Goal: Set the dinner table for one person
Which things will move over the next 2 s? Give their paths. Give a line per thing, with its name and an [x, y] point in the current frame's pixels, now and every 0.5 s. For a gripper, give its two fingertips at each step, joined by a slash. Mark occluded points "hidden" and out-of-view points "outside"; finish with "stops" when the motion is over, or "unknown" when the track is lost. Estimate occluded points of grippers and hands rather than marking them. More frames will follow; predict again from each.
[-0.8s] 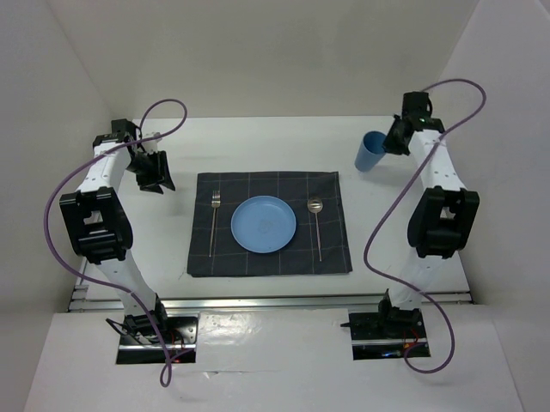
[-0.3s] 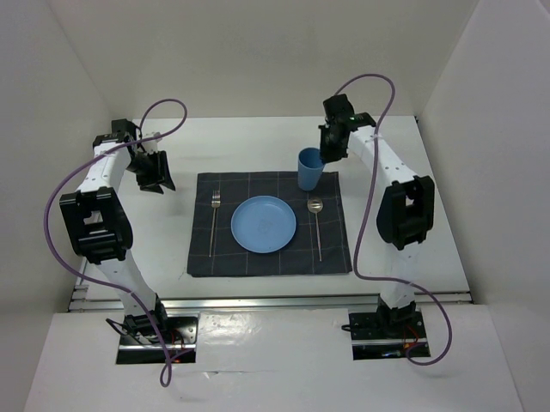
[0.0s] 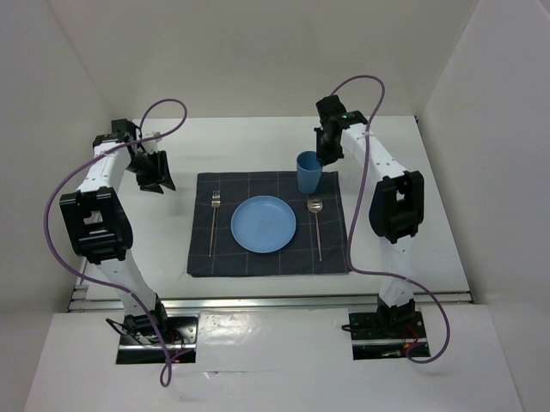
robot's left gripper: [163, 191]/[175, 188] [163, 191]/[175, 188] [163, 191]/[175, 188] [141, 184]/[154, 183] [128, 197]/[143, 196]
robot's right gripper: [323, 165]/[323, 165] [313, 164]/[329, 164] [322, 144]/[346, 148] [395, 186]/[421, 202] [395, 185]/[420, 203]

